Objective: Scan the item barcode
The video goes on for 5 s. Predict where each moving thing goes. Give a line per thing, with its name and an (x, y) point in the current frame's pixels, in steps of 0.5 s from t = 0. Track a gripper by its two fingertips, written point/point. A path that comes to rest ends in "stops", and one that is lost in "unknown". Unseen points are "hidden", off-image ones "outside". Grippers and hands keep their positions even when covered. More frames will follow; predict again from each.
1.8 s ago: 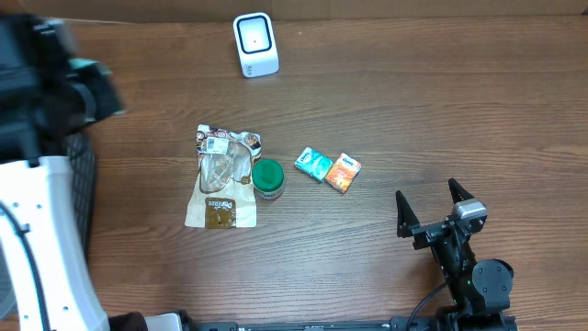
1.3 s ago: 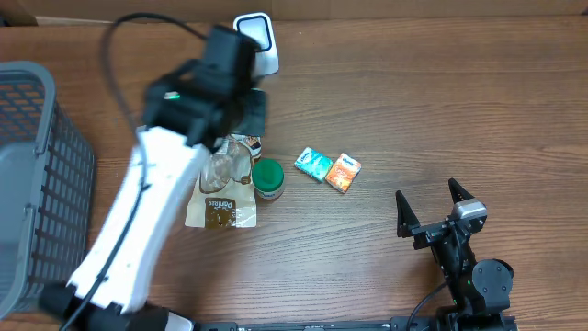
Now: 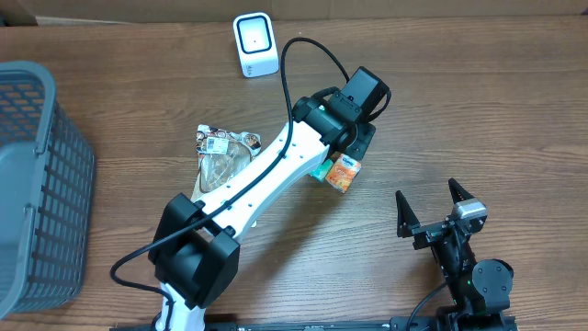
robot's left gripper: (349, 134)/(349, 134) (361, 141)/(362, 142) (363, 155)/(372, 160) (345, 152)/(373, 166) (205, 74)/(258, 74) (103, 96)/(157, 80) stops
robot's right gripper: (400, 193)/(448, 180) (401, 193)/(448, 180) (401, 193)/(448, 180) (401, 193)/(448, 180) (401, 193)/(448, 181) (401, 193)/(448, 180) (400, 193)/(448, 180) (401, 193)/(448, 180) (401, 193)/(448, 180) (399, 194)/(445, 181) (392, 188)/(436, 168)

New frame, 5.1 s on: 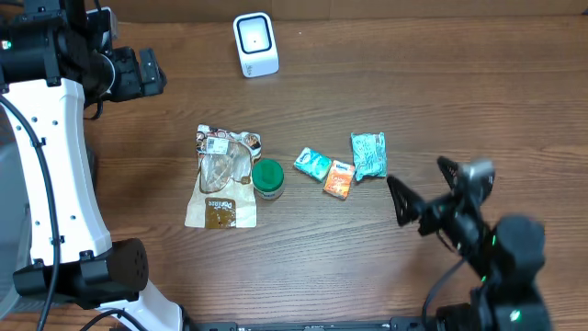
light teal wipes packet: (368, 155) (368, 155) (368, 155) (368, 155) (368, 155) (374, 152) (382, 147) stops
robot's right gripper: (391, 177)/(435, 159) (357, 126)/(388, 119) (338, 133)/(352, 138) (333, 143)/(347, 149) (330, 151)/(341, 158) (345, 157)/(359, 165) (375, 164)/(389, 173) (408, 136)/(425, 149) (395, 118)/(420, 121) (394, 138)/(406, 140) (390, 142)/(403, 145)

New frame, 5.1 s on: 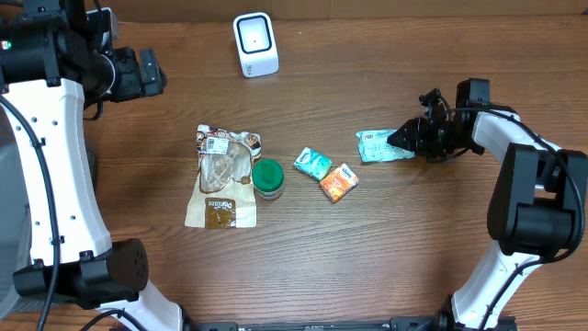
light teal wipes packet: (385, 145) (379, 148) (369, 123) (332, 142) (323, 81) hidden (272, 6) (268, 17) (265, 22) (299, 33) (384, 55)
robot's right gripper: (391, 143)/(400, 145) (389, 151)/(390, 152) (378, 127)/(378, 127) (349, 143)/(349, 143) (343, 79)/(344, 79) (300, 10)/(301, 9) outside (273, 13)/(273, 12) (272, 14)/(272, 14) (287, 13)/(287, 12) (408, 48)/(409, 48)

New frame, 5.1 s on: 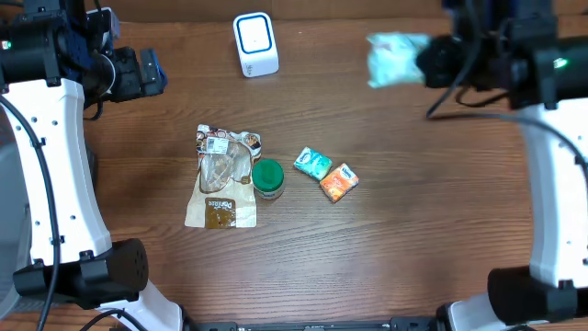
light teal wipes packet: (401, 60) (429, 108) (447, 144) (445, 151) (447, 151) (447, 151) (447, 151) (447, 151) (447, 151) (447, 151) hidden
small teal tissue pack: (313, 164) (313, 164) (313, 164) (313, 164) (313, 164) (313, 164) (313, 164) (311, 165) (308, 167) (296, 177) (296, 177)
robot's right gripper: (429, 66)/(429, 66) (461, 132)/(461, 132) (458, 153)/(458, 154) (452, 153)/(466, 171) (466, 134)/(485, 153) (417, 131)/(438, 142) (354, 135)/(371, 139) (329, 142)/(339, 145) (320, 158)/(328, 160) (329, 165)/(334, 166) (350, 176)/(353, 176)

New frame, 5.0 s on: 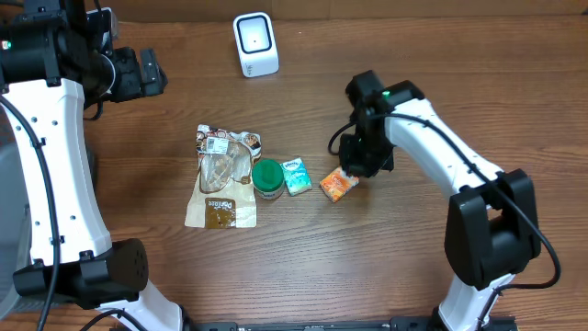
small orange tissue pack: (339, 183) (339, 183) hidden hidden hidden hidden hidden (345, 152) (345, 152) (344, 154) (344, 157)
robot's right gripper: (350, 176)/(353, 176) (357, 192)/(357, 192) (352, 206)/(352, 206) (347, 209)/(347, 209) (342, 204)/(342, 204) (341, 208)/(341, 208) (336, 176)/(336, 176) (331, 141)/(331, 141) (367, 123)/(380, 127) (354, 153)/(363, 155) (352, 159)/(359, 160)

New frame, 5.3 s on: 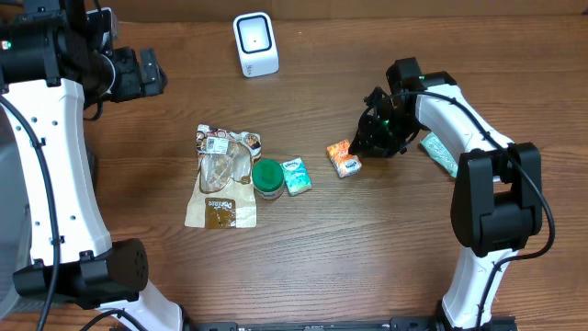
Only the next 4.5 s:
small orange tissue pack: (344, 158) (343, 159) (341, 163) (334, 155) (320, 125) (312, 104) (310, 94) (310, 91) (319, 124) (338, 96)
robot's right gripper: (352, 153)/(361, 155) (352, 163)/(361, 164) (353, 169)/(353, 169) (346, 170)/(346, 170) (323, 131)/(323, 131) (322, 118)/(322, 118) (321, 109)/(321, 109) (320, 106)/(320, 106) (330, 138)/(330, 138) (330, 35)/(330, 35)

